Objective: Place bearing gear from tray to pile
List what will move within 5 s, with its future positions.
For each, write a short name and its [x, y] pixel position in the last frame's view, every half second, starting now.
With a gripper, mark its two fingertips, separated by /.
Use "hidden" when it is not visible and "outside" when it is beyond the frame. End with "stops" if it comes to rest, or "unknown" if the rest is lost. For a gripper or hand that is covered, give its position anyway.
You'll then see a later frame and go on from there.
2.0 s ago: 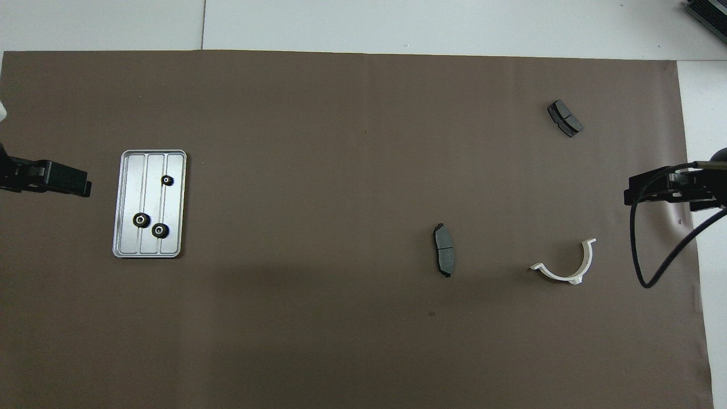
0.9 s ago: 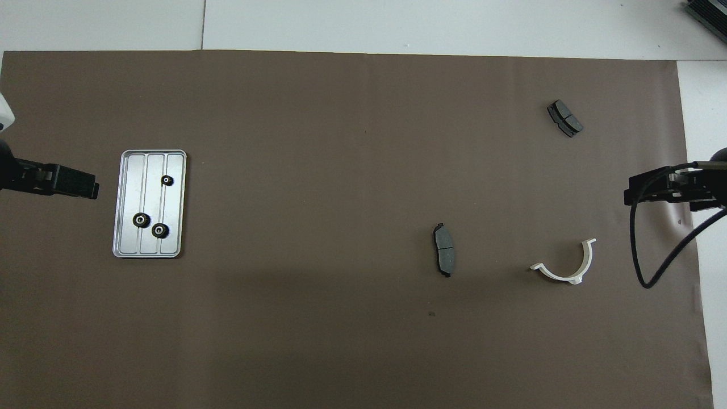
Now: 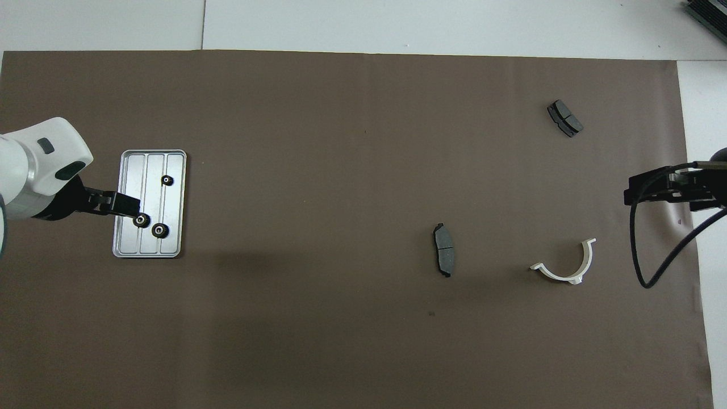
robot's left gripper: [132, 209]/[79, 204] [156, 225]/[109, 221] [169, 238]/[125, 237] [166, 234]/[125, 233] [166, 231]/[132, 233] [164, 231]/[136, 233] [165, 231]/[137, 233] [167, 229]/[139, 231] [167, 227]/[141, 229] [165, 225]/[144, 226] [166, 224]/[151, 224]

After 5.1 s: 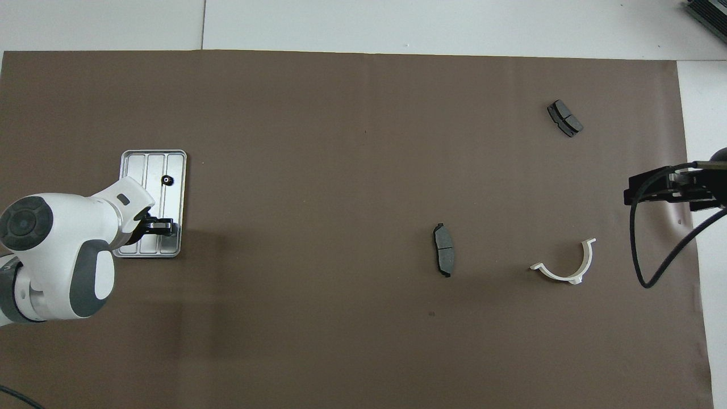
black bearing gear: [167, 227] [149, 207] [198, 195] [286, 197] hidden hidden hidden [363, 194] hidden hidden hidden
robot's left gripper: [166, 223]/[151, 223] [148, 201]/[130, 200] [195, 189]/[177, 185] [289, 191]/[273, 186] [349, 188]/[335, 183] [371, 190]/[355, 184] [375, 189]/[337, 174] [315, 170]/[271, 158] [227, 167]/[180, 159] [169, 180]/[124, 174] [168, 201]/[125, 197]
robot's right gripper: [691, 203]/[629, 197] [691, 203]/[629, 197] [691, 203]/[629, 197] [691, 203]/[629, 198] [685, 196]/[624, 192] [611, 161]/[558, 162] [540, 153]/[496, 155] [452, 169]/[410, 167] [388, 186]/[348, 185] [383, 188]/[348, 189] [381, 193]/[354, 195]

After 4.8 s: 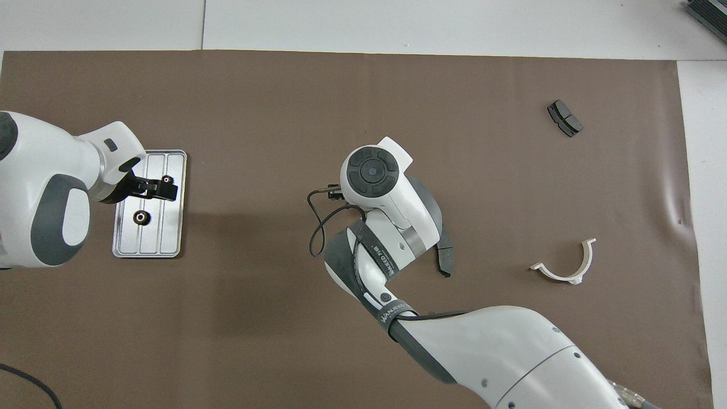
black bearing gear: [141, 218] [141, 218] [141, 218] [141, 218] [141, 218] [142, 218] [144, 209] [180, 200] [259, 205] hidden hidden
robot's left gripper: [171, 196]/[127, 192] [147, 207]/[105, 203] [157, 217]/[119, 213] [161, 210]/[125, 206] [159, 212]/[130, 208] [150, 213]/[136, 211] [145, 211]/[131, 209] [174, 191]/[159, 187] [255, 199]/[241, 194] [320, 196]/[307, 191] [340, 204]/[319, 194]
robot's right gripper: [380, 192]/[350, 194] [378, 190]/[351, 192] [378, 190]/[352, 193] [375, 190]/[361, 191] [442, 158]/[426, 159] [533, 158]/[517, 160] [563, 171]/[548, 174] [567, 178]/[544, 182] [576, 157]/[533, 164] [555, 152]/[508, 154] [540, 157]/[495, 158]

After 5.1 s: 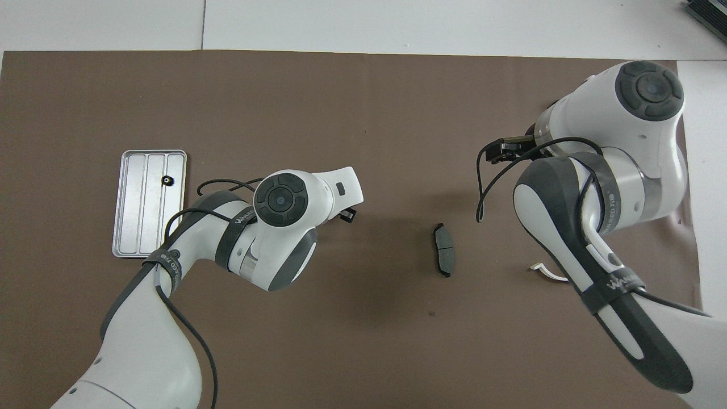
small black bearing gear: [167, 180] hidden [167, 180] [167, 180] [167, 180] [167, 180] [167, 180] [171, 171] [222, 172] [317, 201] hidden
robot's left gripper: [341, 203]/[315, 191] [289, 185]/[247, 173] [215, 174]/[171, 172] [180, 175]/[137, 178] [182, 176]/[142, 178] [180, 174]/[149, 175] [174, 176]/[157, 176] [167, 172]/[157, 171] [221, 167]/[211, 165] [313, 194]/[303, 190] [341, 201]/[327, 194]
robot's right gripper: [538, 158]/[493, 159] [469, 167]/[426, 170] [375, 194]/[334, 195] [351, 204]/[312, 208] [352, 209]/[320, 213] [343, 208]/[328, 210] [371, 184]/[355, 185] [454, 160]/[437, 161] [494, 173]/[478, 174] [525, 192]/[511, 195] [528, 204]/[507, 208]

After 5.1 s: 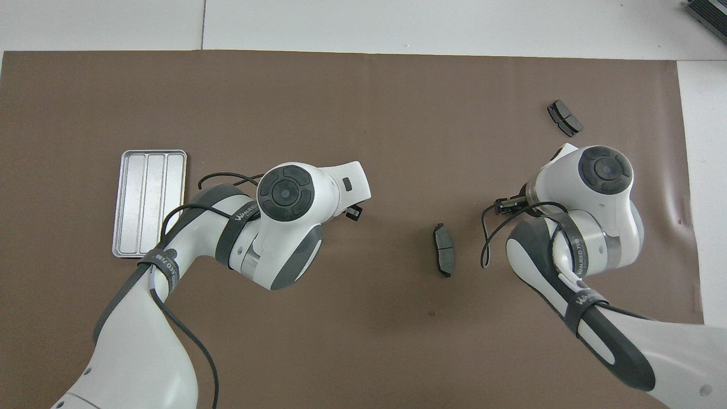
robot's left gripper: [344, 202]/[326, 193] [305, 186]/[263, 171] [191, 177]/[142, 169] [120, 192]/[62, 183] [99, 173]/[37, 165] [104, 179]/[45, 171] [101, 198]/[41, 189] [100, 190]/[39, 182] stops
robot's right gripper: [529, 204]/[504, 208] [518, 178]/[476, 181] [418, 182]/[375, 181] [359, 197]/[320, 195] [352, 204]/[318, 205] [346, 206]/[325, 206] [340, 205]/[331, 206] [370, 176]/[360, 176] [487, 137]/[476, 138] [533, 153]/[524, 154] [544, 152]/[512, 155]

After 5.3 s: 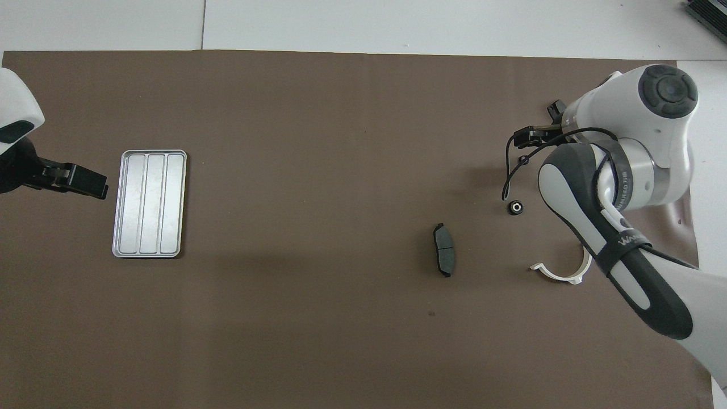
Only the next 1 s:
robot's right gripper: [564, 142]/[522, 143] [654, 151]/[597, 146] outside/[664, 172]

